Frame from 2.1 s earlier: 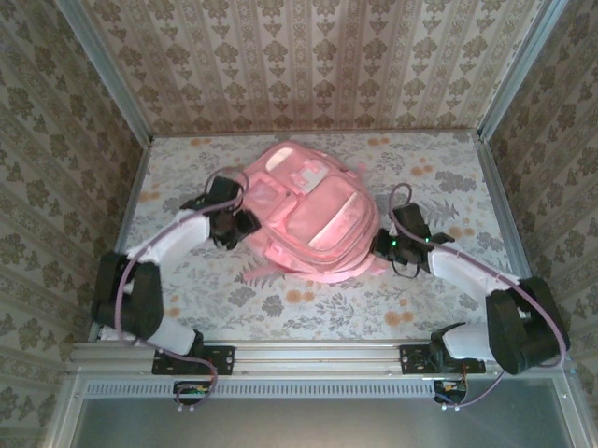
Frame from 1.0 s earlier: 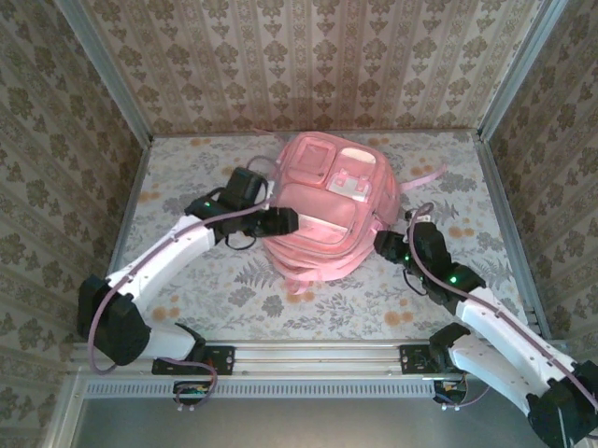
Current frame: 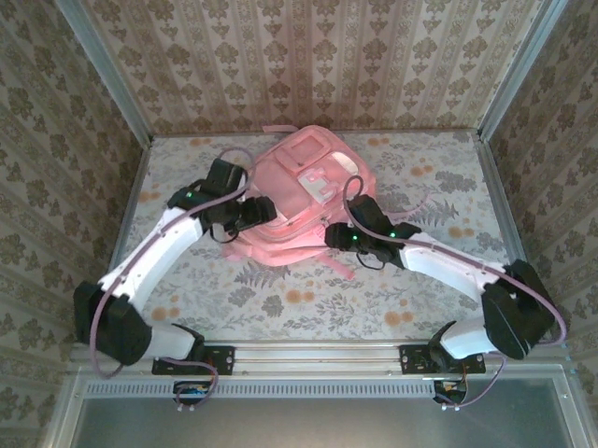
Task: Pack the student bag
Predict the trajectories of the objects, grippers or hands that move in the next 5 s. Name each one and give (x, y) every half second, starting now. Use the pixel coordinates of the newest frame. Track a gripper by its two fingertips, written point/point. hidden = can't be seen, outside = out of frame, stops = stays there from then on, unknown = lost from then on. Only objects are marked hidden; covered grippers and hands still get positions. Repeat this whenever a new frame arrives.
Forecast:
robot's left gripper: (250, 223)/(271, 215) (244, 216)/(270, 201) (251, 210)/(267, 199) (258, 191)/(258, 191) (259, 188)/(259, 188) (260, 188)/(260, 188) (261, 187)/(261, 186) (262, 186)/(262, 186) (263, 185)/(263, 185) (265, 187)/(265, 186) (261, 194)/(269, 183)
robot's right gripper: (329, 235)/(341, 236) (359, 238)/(373, 240) (362, 247)/(375, 249) (344, 255)/(359, 251) (330, 251)/(341, 243) (331, 248)/(338, 243) (336, 247)/(336, 247) (328, 251)/(341, 243) (330, 240)/(335, 237) (330, 243)/(332, 243) (318, 253)/(319, 252)

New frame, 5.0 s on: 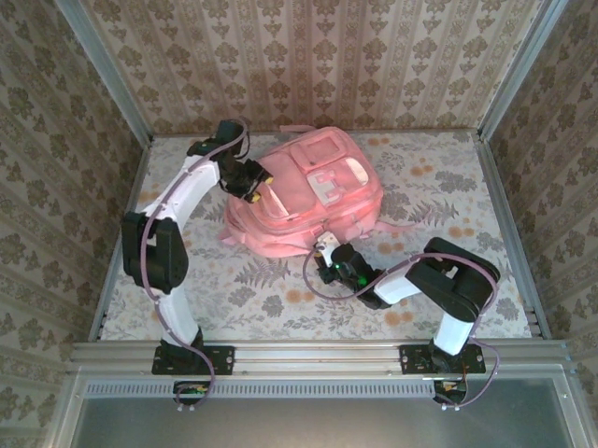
pink backpack: (304, 192) (311, 193) (314, 194) (318, 195) (319, 198) (319, 201) (320, 203) (320, 204) (321, 206) (322, 209) (323, 211)
robot's left gripper: (260, 195)/(268, 183) (220, 217)/(232, 202) (244, 222)/(245, 220) (247, 222)/(247, 221) (250, 227)/(250, 226) (258, 245)/(258, 244) (262, 248)/(262, 247) (251, 248)/(263, 231) (247, 244)/(261, 232) (270, 248)/(271, 247) (263, 246)/(263, 245)
robot's right gripper: (318, 253)/(319, 252) (340, 244)/(341, 244) (340, 249)/(341, 248) (328, 258)/(329, 258) (318, 257)/(319, 257) (328, 253)/(329, 252) (318, 266)/(319, 265) (319, 267)/(320, 266) (338, 263)/(339, 262) (335, 269)/(336, 268) (318, 280)/(319, 279)

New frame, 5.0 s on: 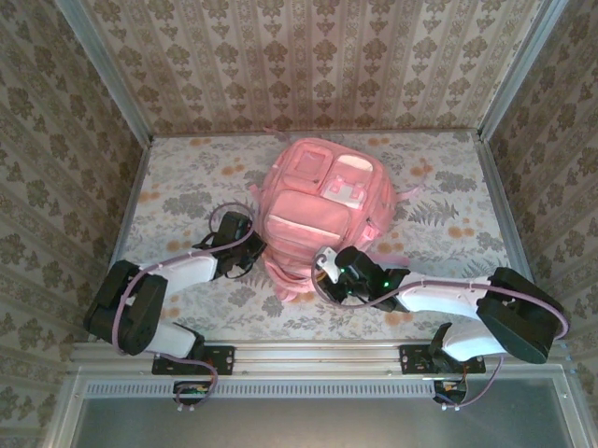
robot's left gripper: (263, 246)/(263, 245) (247, 247)/(258, 239) (239, 270)/(255, 265) (259, 291)/(276, 291) (291, 285)/(309, 282) (300, 286)/(314, 283) (304, 282)/(314, 279) (298, 280)/(306, 277) (298, 275)/(298, 275) (295, 272)/(295, 272) (299, 276)/(299, 276)
robot's right gripper: (319, 280)/(319, 279) (307, 288)/(311, 282) (265, 302)/(271, 291) (318, 255)/(324, 251) (352, 248)/(355, 248) (357, 250)/(360, 250) (359, 254)/(362, 254) (358, 255)/(361, 255) (358, 257)/(361, 257) (345, 261)/(355, 264) (333, 258)/(343, 271)

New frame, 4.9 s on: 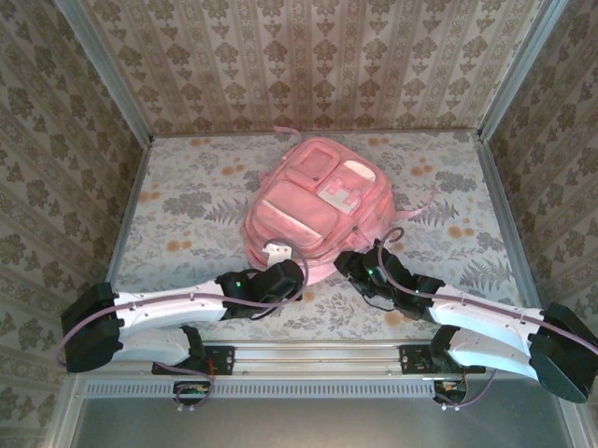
pink backpack: (317, 211) (320, 212) (322, 213) (328, 213) (330, 213) (331, 212) (332, 212) (338, 212) stops
robot's right gripper: (336, 260)/(346, 271) (328, 258)/(334, 268) (338, 259)/(338, 260) (351, 257)/(351, 257) (360, 246)/(370, 255) (341, 261)/(351, 274) (339, 262)/(340, 263) (361, 256)/(361, 256) (363, 252)/(374, 262) (335, 259)/(346, 272) (335, 261)/(345, 276)

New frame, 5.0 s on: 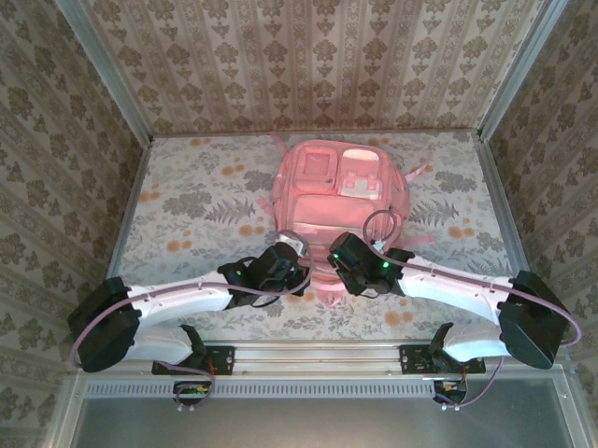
robot's left gripper: (309, 274)/(309, 274) (322, 275)/(322, 275) (341, 271)/(341, 271) (339, 273)/(339, 274) (331, 273)/(331, 273) (319, 271)/(320, 271) (315, 267)/(315, 267) (320, 279)/(321, 279) (331, 278)/(331, 278) stops
robot's right gripper: (335, 261)/(345, 276) (355, 265)/(357, 268) (381, 257)/(381, 257) (382, 257)/(382, 257) (380, 258)/(380, 258) (381, 258)/(381, 258) (382, 253)/(387, 257) (368, 257)/(377, 269) (354, 267)/(361, 280) (356, 271)/(359, 275) (355, 272)/(358, 276)

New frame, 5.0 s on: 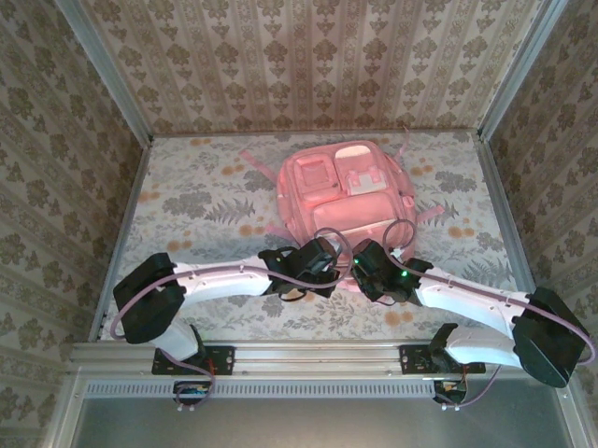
robot's left gripper: (333, 281)/(333, 281) (331, 284)/(336, 286) (334, 284)/(335, 284) (325, 282)/(326, 282) (315, 272)/(315, 273) (306, 264)/(306, 264) (308, 263)/(308, 263) (327, 273)/(328, 273) (342, 275)/(343, 276) (336, 269)/(337, 269) (321, 261)/(321, 261)
robot's right gripper: (355, 272)/(358, 276) (355, 272)/(358, 276) (356, 273)/(357, 275) (358, 272)/(358, 273) (362, 268)/(362, 269) (371, 263)/(371, 264) (362, 260)/(373, 273) (358, 264)/(367, 283) (375, 267)/(376, 269) (380, 265)/(380, 265) (379, 264)/(379, 264)

